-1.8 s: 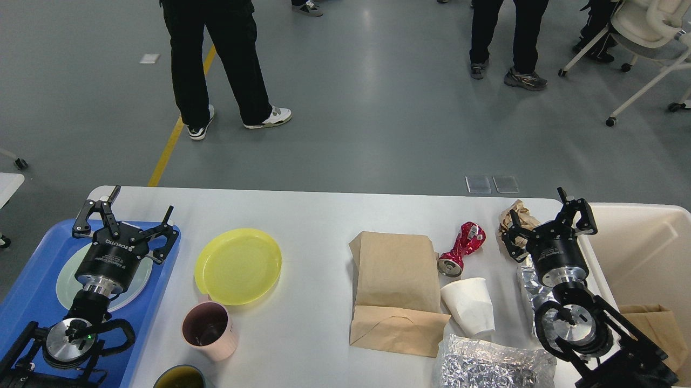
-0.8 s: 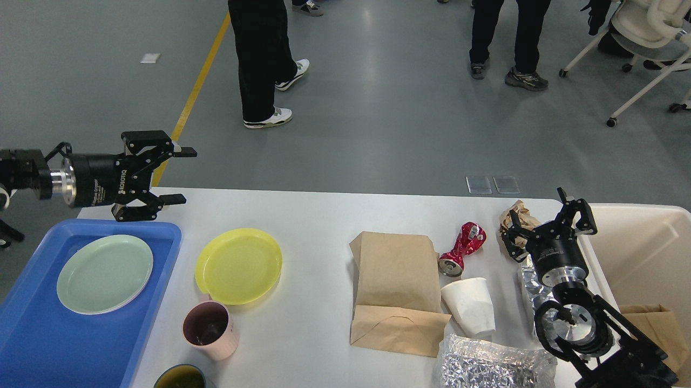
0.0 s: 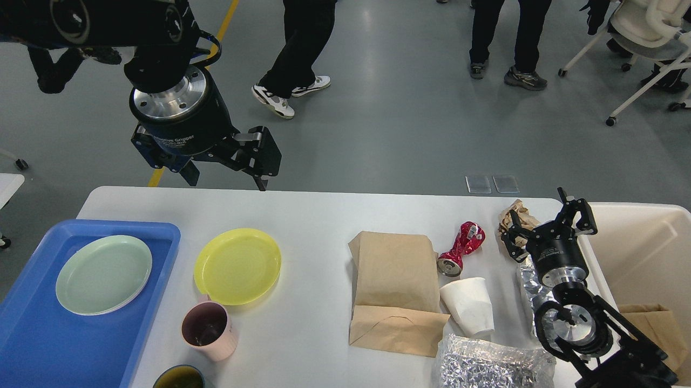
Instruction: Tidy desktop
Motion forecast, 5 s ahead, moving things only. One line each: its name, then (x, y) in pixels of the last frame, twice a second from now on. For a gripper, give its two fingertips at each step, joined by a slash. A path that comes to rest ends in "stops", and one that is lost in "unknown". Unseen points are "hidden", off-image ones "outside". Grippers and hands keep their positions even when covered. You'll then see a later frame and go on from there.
pink mug: (211, 330) (211, 330) (211, 330) (211, 330) (211, 330) (211, 330) (211, 330) (197, 305) (176, 257) (138, 256) (88, 295)
robot's left gripper: (265, 179)/(204, 172) (241, 211)/(172, 217) (215, 235)/(148, 240) (205, 302)/(153, 310) (201, 327)/(155, 336) (200, 333)/(180, 337) (194, 335)/(194, 335) (186, 328)/(186, 328) (151, 260)/(151, 260) (121, 236)/(121, 236) (74, 295)/(74, 295)

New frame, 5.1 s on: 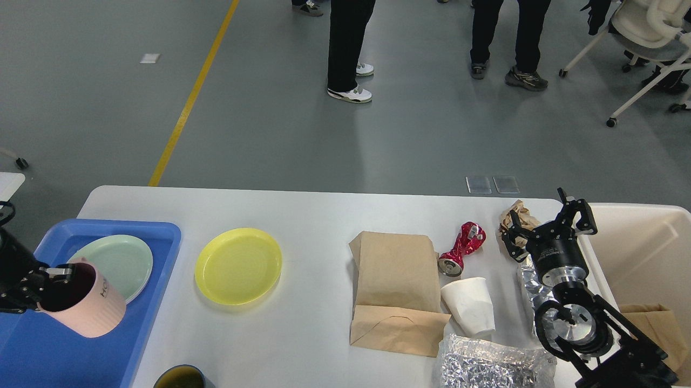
pink mug: (82, 300) (28, 314) (5, 336) (12, 339) (21, 344) stops
robot's left gripper: (69, 303)/(69, 303) outside outside outside outside (39, 262)/outside (178, 178)/(117, 186) (266, 213)/(201, 217) (220, 284)/(165, 285) (197, 367)/(155, 358) outside/(151, 375)

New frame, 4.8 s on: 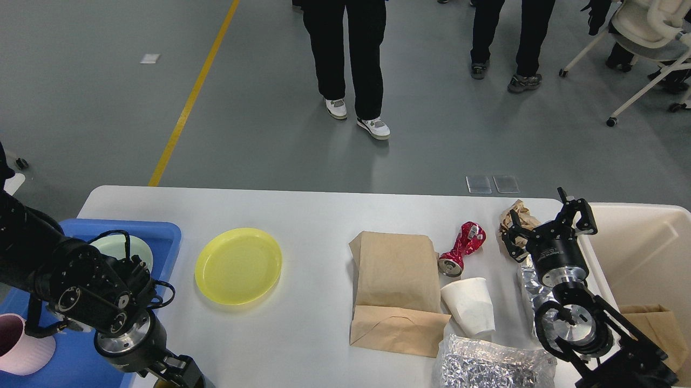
dark teal mug: (182, 385) (181, 383) (179, 381) (174, 341) (169, 279) (155, 229) (95, 286) (73, 323) (78, 340) (85, 342) (85, 342)
robot's left gripper: (186, 379)/(147, 365) outside (160, 383)/(160, 383) (155, 371)/(155, 371) (148, 265)/(148, 265) (137, 224)/(137, 224) (45, 286)/(45, 286) (49, 341)/(49, 341) (75, 333)/(26, 348) (82, 327)/(29, 347) (86, 300)/(30, 317)

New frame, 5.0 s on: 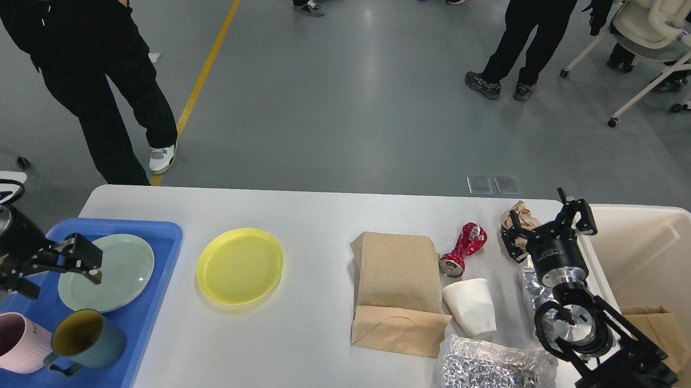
yellow plate: (239, 266) (239, 266) (239, 266) (239, 266) (239, 266) (239, 266) (239, 266) (239, 266) (242, 268) (239, 257) (200, 246)
robot's left gripper: (86, 301)/(29, 318) (195, 199)/(130, 206) (216, 191)/(148, 200) (248, 226)/(198, 240) (241, 263)/(210, 293) (215, 270)/(187, 302) (212, 282)/(191, 306) (204, 290)/(197, 299) (207, 295)/(207, 295) (206, 290)/(206, 290) (180, 234)/(180, 234)

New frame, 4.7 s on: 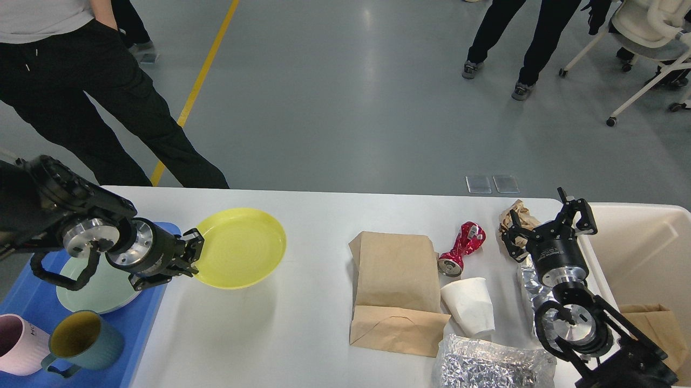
yellow plate: (236, 248) (174, 245) (111, 242) (84, 260) (96, 263) (94, 261) (98, 271) (107, 272) stops
robot's left gripper: (191, 272)/(191, 272) (177, 231)/(177, 231) (79, 239)/(79, 239) (35, 289)/(35, 289) (58, 287)/(46, 297) (64, 270)/(28, 304) (58, 268)/(23, 303) (53, 242)/(18, 278) (112, 104)/(126, 148) (155, 102)/(198, 130) (127, 151)/(175, 172)

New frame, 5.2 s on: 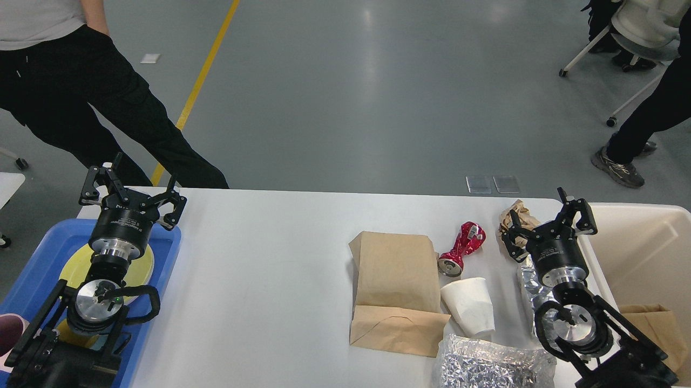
robot's left gripper: (127, 156)/(176, 175) (144, 160)/(192, 178) (167, 182)/(211, 201) (162, 179)/(206, 197) stops
robot's right gripper: (561, 188)/(518, 208) (561, 188)/(518, 208) (561, 188)/(518, 208) (561, 188)/(517, 208) (561, 188)/(518, 208) (560, 188)/(517, 208) (577, 172)/(531, 191) (577, 190)/(534, 211) (559, 179)/(518, 203) (517, 151)/(504, 190) (476, 172)/(510, 194)

